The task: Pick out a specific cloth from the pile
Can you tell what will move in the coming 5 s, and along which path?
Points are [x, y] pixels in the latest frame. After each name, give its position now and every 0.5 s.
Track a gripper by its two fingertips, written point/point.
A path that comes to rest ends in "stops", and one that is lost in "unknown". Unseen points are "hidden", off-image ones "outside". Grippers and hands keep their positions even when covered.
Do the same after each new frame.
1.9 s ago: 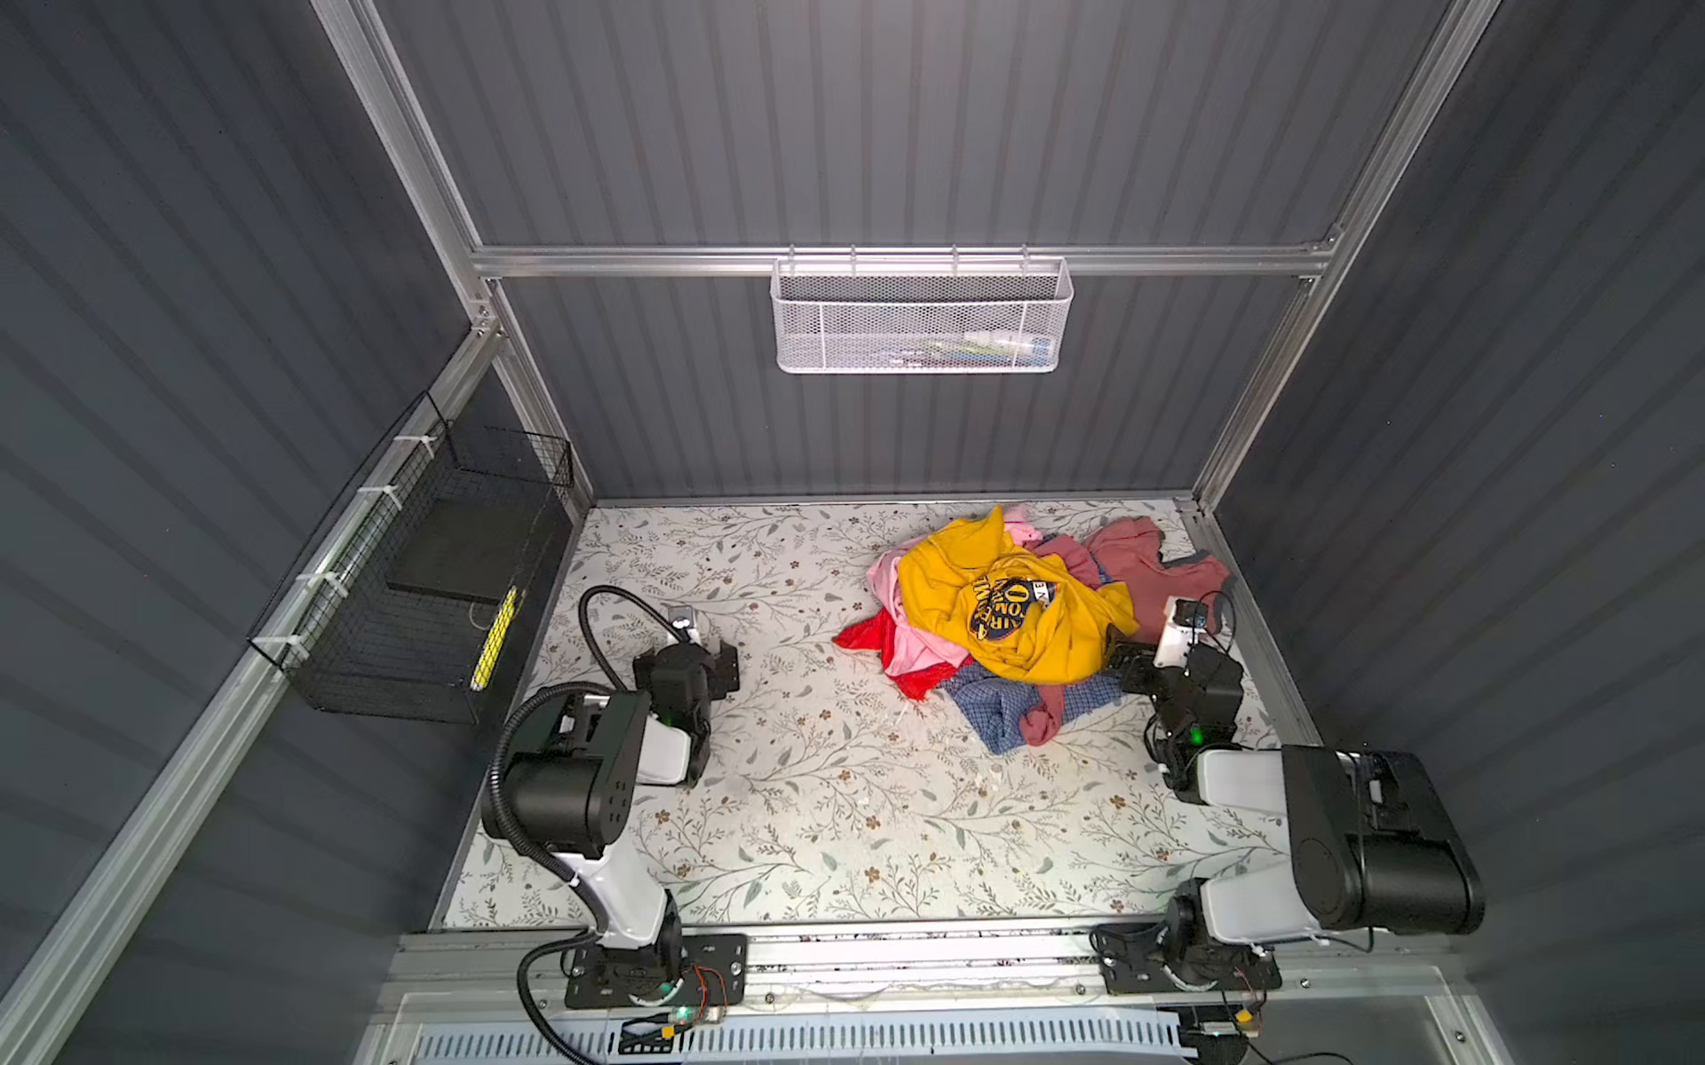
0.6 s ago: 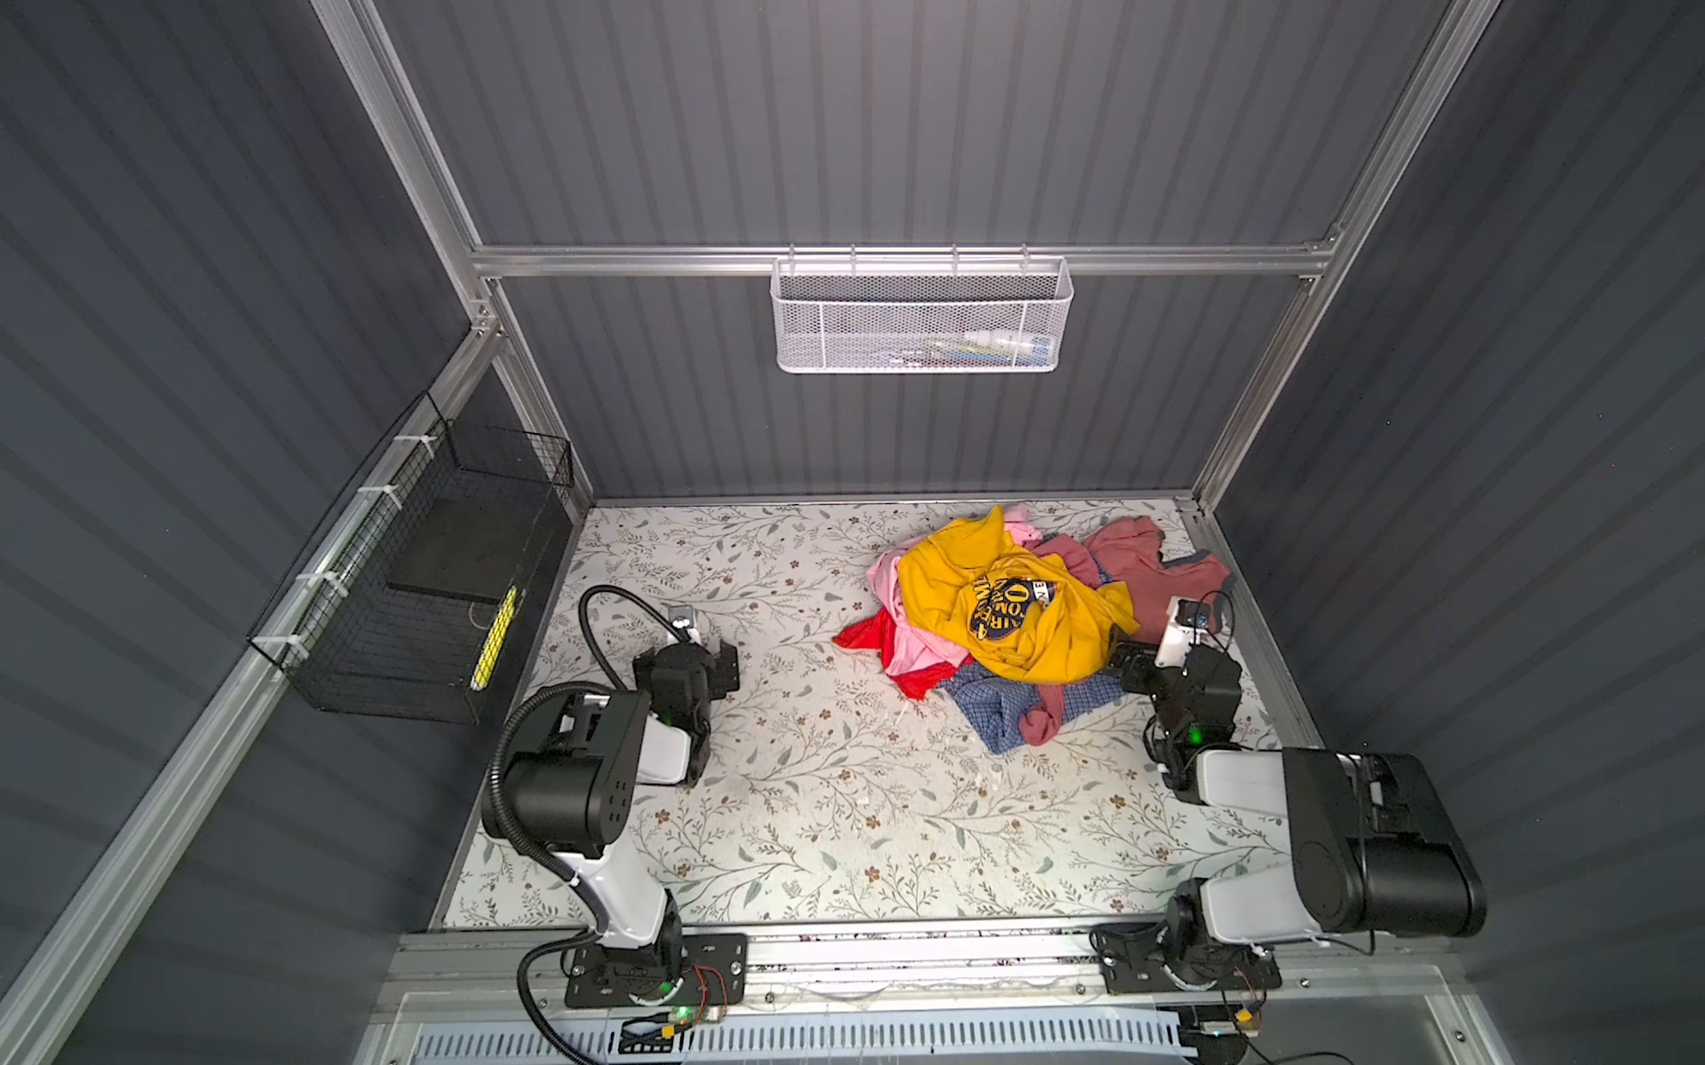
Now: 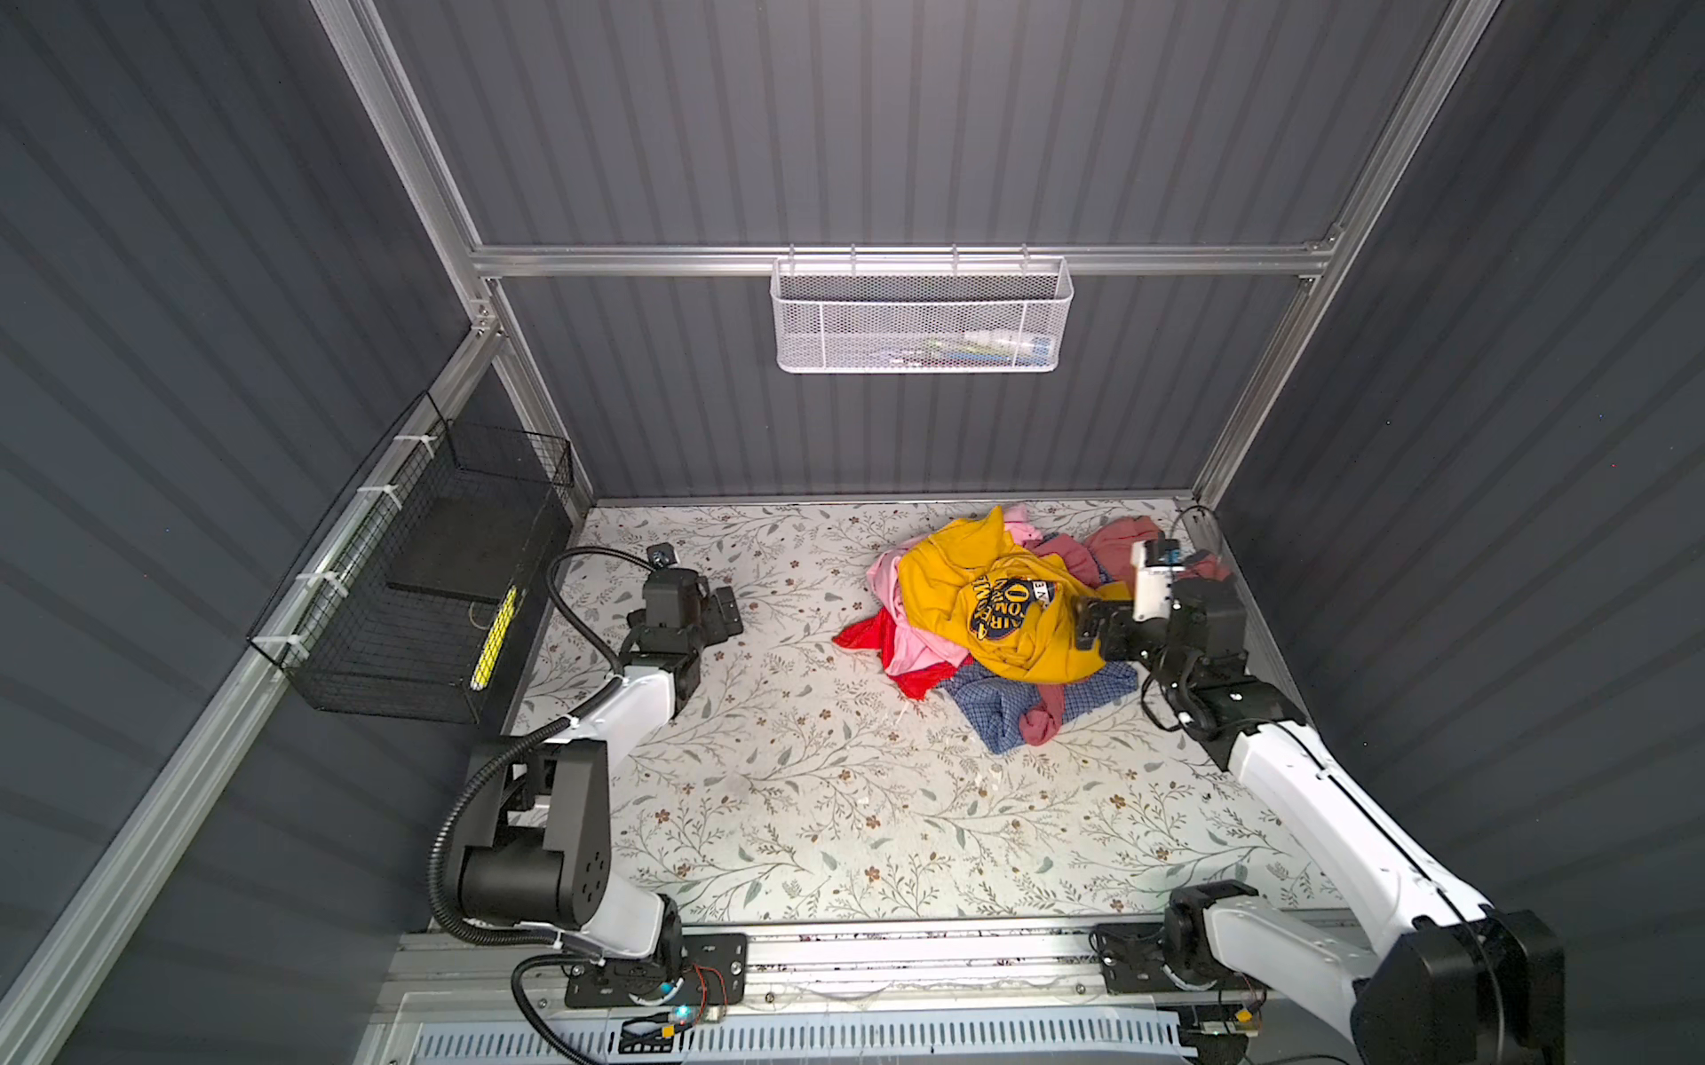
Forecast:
blue checked shirt: [1028, 700] [1028, 700] [1026, 700] [1024, 697] [1027, 696] [1038, 687] [1059, 652] [1083, 623] [1088, 606] [1096, 587] [1096, 620]
yellow printed shirt: [1007, 602] [1007, 596] [1007, 588] [1007, 587] [997, 591] [984, 597] [996, 588] [1007, 578] [1007, 563] [989, 523] [991, 519]
red cloth: [898, 652] [898, 652] [898, 652] [898, 652] [895, 661] [897, 677] [928, 677] [962, 674] [967, 662] [970, 653] [970, 672]
left gripper: [730, 588]/[741, 631] [730, 602]/[743, 642] [730, 602]/[743, 642] [728, 602]/[742, 643] [728, 604]/[742, 646] [733, 608]/[746, 651] [741, 611]/[753, 653] [749, 613]/[759, 656] [761, 618]/[767, 661] [774, 624]/[780, 667] [780, 626]/[785, 668]
right gripper: [1079, 604]/[1076, 647] [991, 690]/[1012, 727] [956, 719]/[983, 748] [973, 709]/[995, 733] [995, 691]/[1010, 709] [1027, 656]/[1033, 668] [1067, 603]/[1068, 614] [1097, 553]/[1097, 564] [1096, 525]/[1096, 535] [1119, 508]/[1119, 519] [1105, 545]/[1105, 556]

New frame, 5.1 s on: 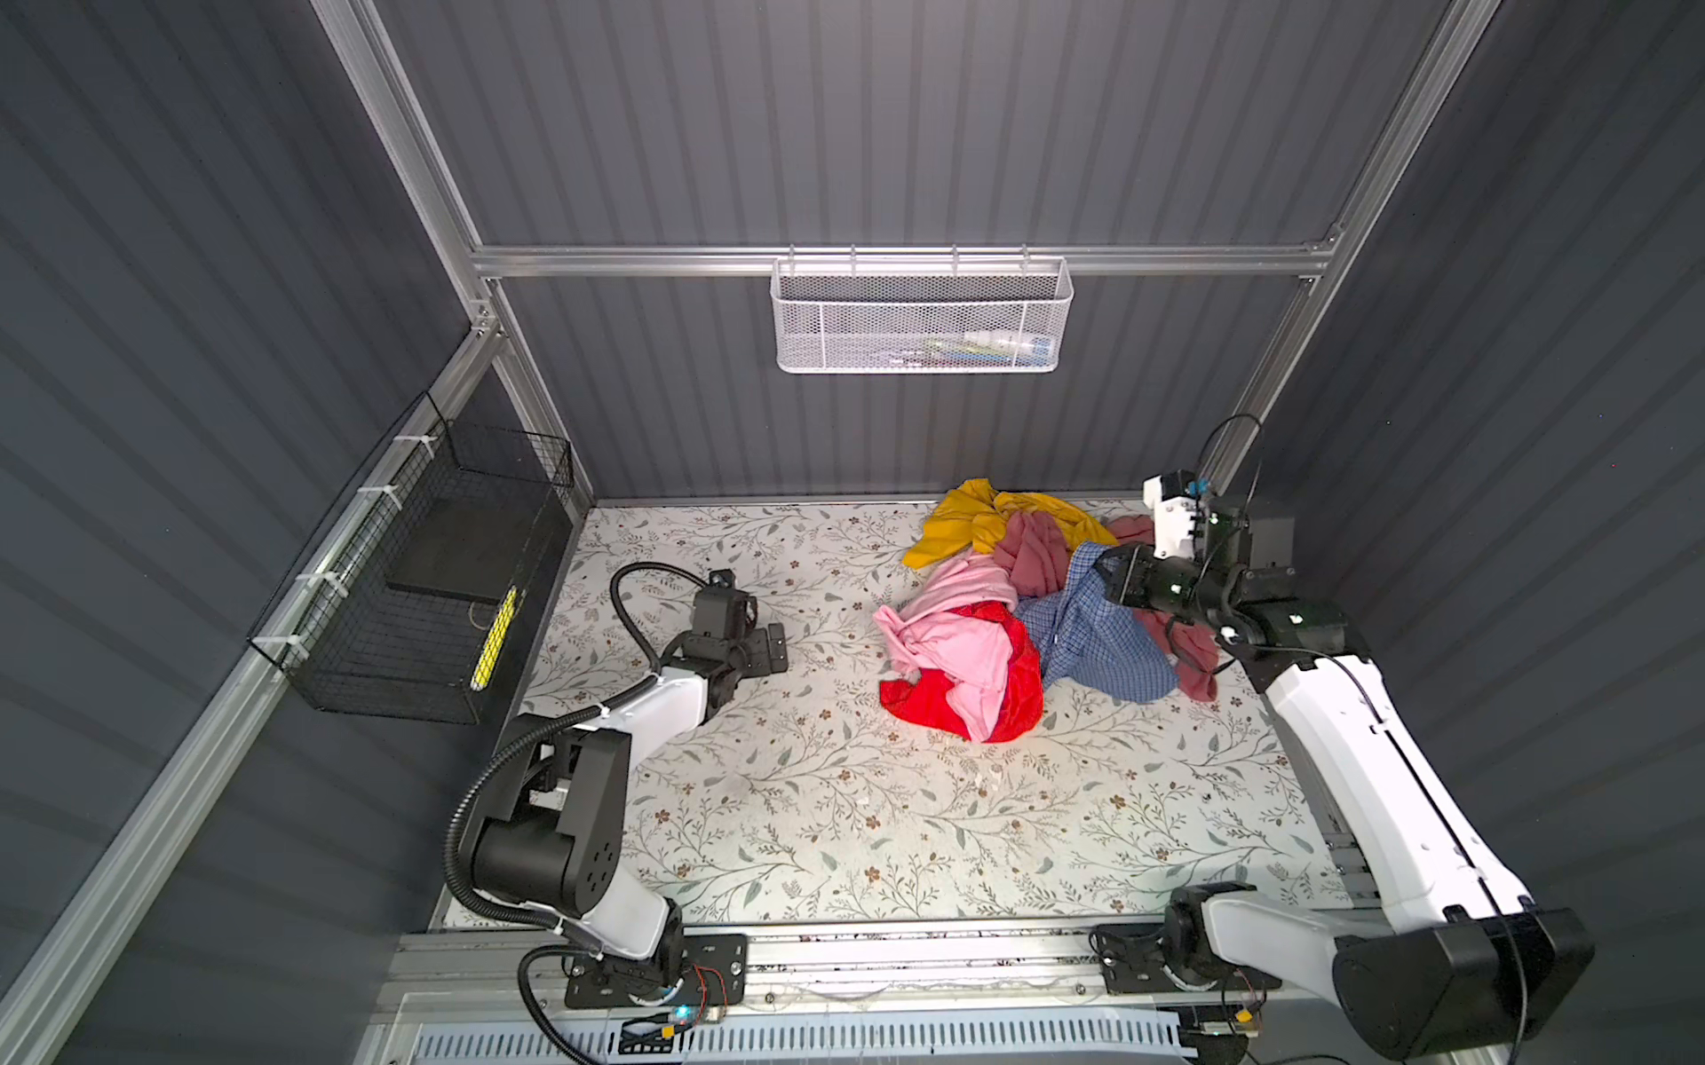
blue checked shirt: [1095, 634] [1102, 610] [1142, 595] [1163, 577] [1023, 572] [980, 658] [978, 679] [978, 676] [978, 666] [970, 612] [927, 546]
left gripper: [781, 626]/[786, 668] [790, 625]/[793, 668] [799, 623]/[801, 668] [809, 620]/[811, 666] [821, 607]/[818, 655] [916, 604]/[908, 650] [940, 602]/[922, 647] [972, 615]/[940, 655] [978, 604]/[967, 623] [943, 538]/[935, 554] [908, 466]/[903, 482]
right gripper: [1098, 559]/[1098, 570] [1122, 525]/[1122, 536] [1184, 462]/[1181, 475] [1185, 426]/[1180, 438] [1050, 437]/[1044, 447] [978, 543]/[975, 554] [986, 572]/[983, 583] [983, 570]/[980, 580] [980, 559]/[978, 572] [991, 543]/[1007, 586] [1031, 540]/[1044, 591]

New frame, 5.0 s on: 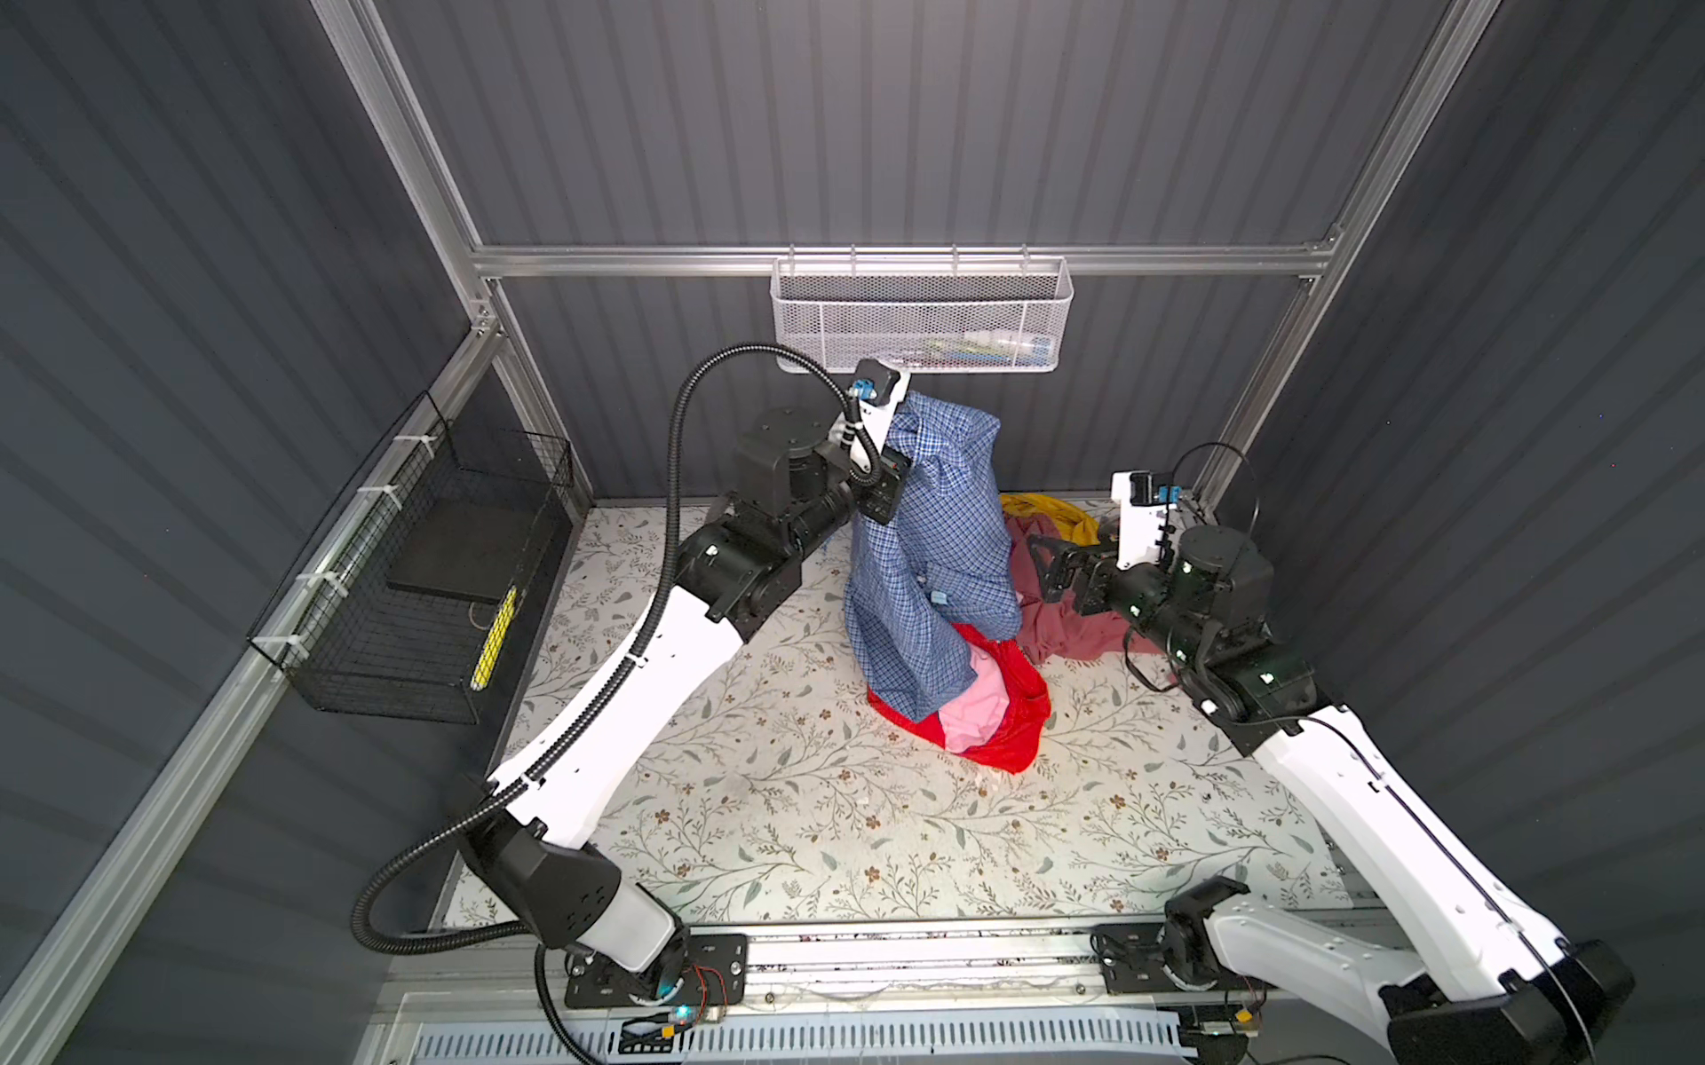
blue checked shirt: [927, 546] [824, 518] [747, 487] [736, 504] [757, 580] [765, 628] [762, 658] [762, 658] [765, 666] [771, 676] [760, 665]
left gripper: [908, 466]/[903, 482] [815, 394]/[811, 410] [729, 332]/[726, 348] [712, 368]/[708, 384] [773, 495]/[767, 511] [765, 554]/[762, 570] [781, 596]/[773, 623] [810, 602]/[805, 631] [831, 618]/[818, 652] [842, 643]/[826, 675] [825, 635]/[812, 663]
right gripper: [1031, 540]/[1044, 591] [1023, 544]/[1036, 594] [1015, 546]/[1028, 596] [1008, 547]/[1022, 597] [996, 551]/[1012, 599] [994, 551]/[1010, 599] [991, 556]/[1010, 607] stops

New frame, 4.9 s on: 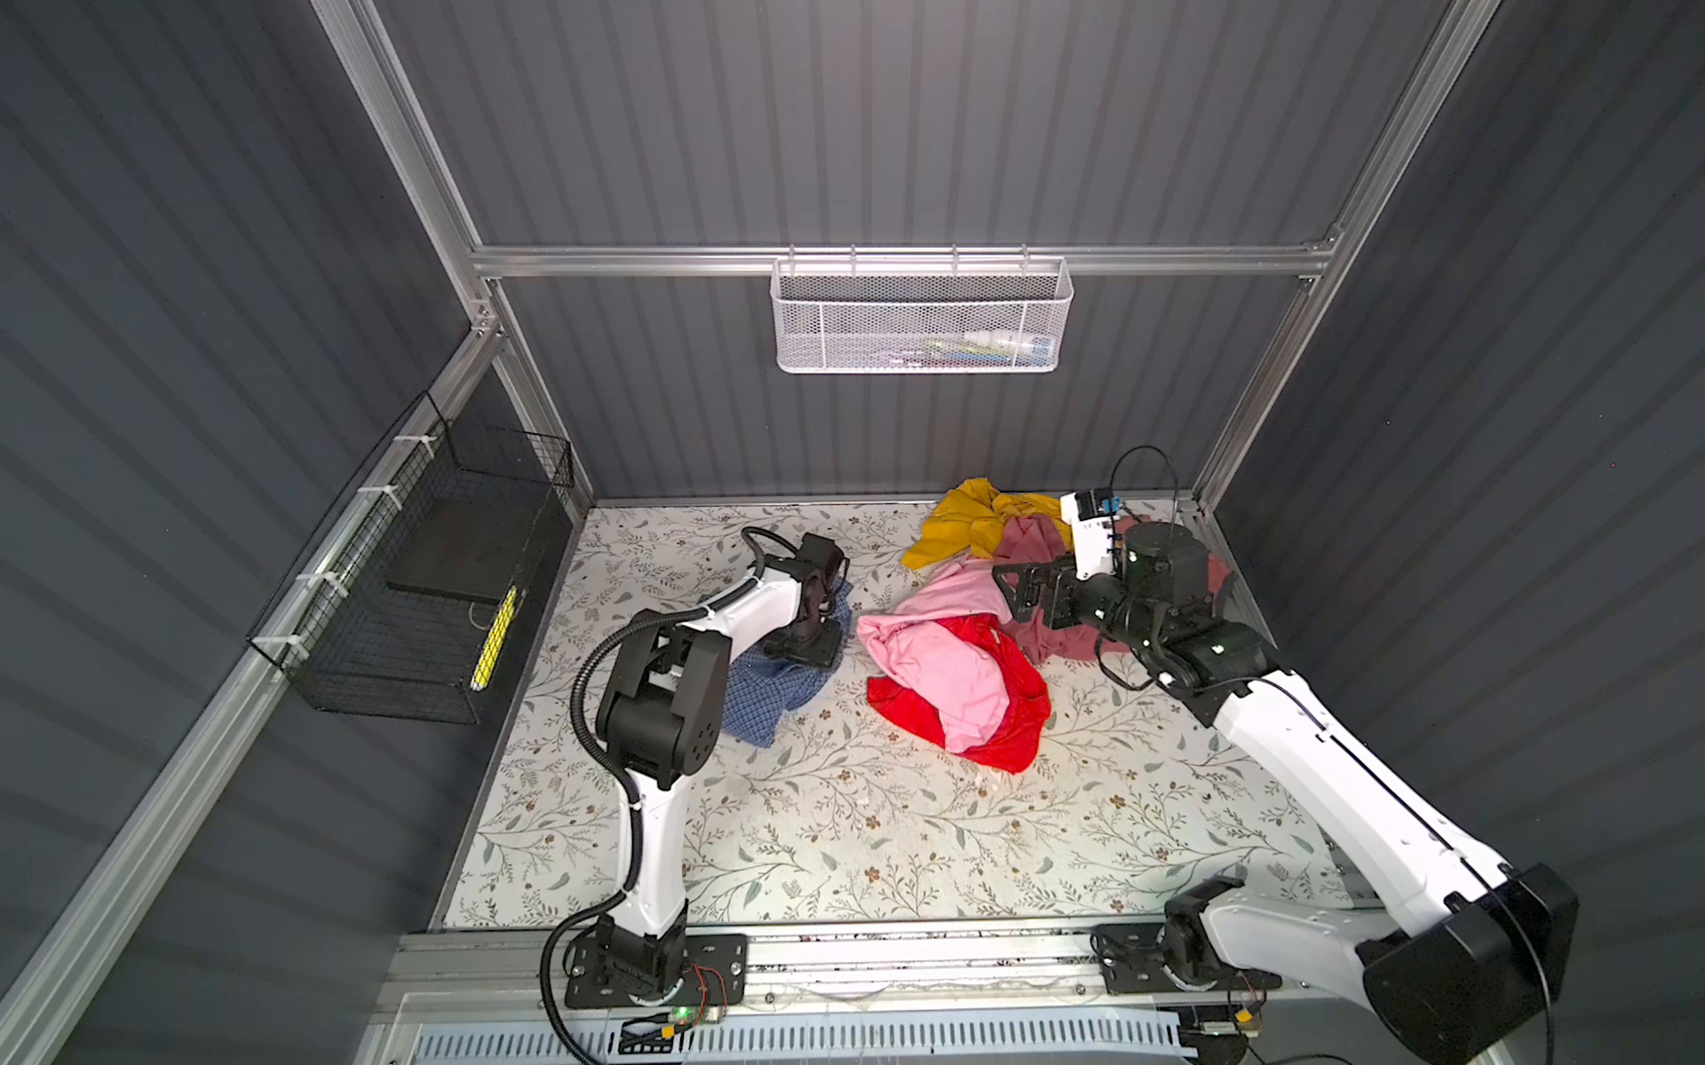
blue checked shirt: [770, 668] [719, 652] [695, 615] [710, 598] [720, 592] stops
left gripper: [836, 639]/[823, 668] [778, 618]/[767, 644] [762, 580]/[754, 604] [773, 597]/[756, 622] [773, 602]/[753, 628] [773, 598]/[751, 625] [770, 596]/[749, 625] [757, 607]/[743, 647] [701, 631]/[711, 671] [690, 658]/[703, 698] [708, 660]/[717, 700]
right gripper: [994, 567]/[1012, 615] [996, 570]/[1015, 618] [1002, 570]/[1020, 620] [1005, 572]/[1023, 621] [1006, 572]/[1023, 622] [1011, 574]/[1027, 624] [1034, 576]/[1048, 627] [1090, 623]/[1090, 668] [1114, 647]/[1108, 690] [1111, 636]/[1106, 676] [1111, 634]/[1106, 672]

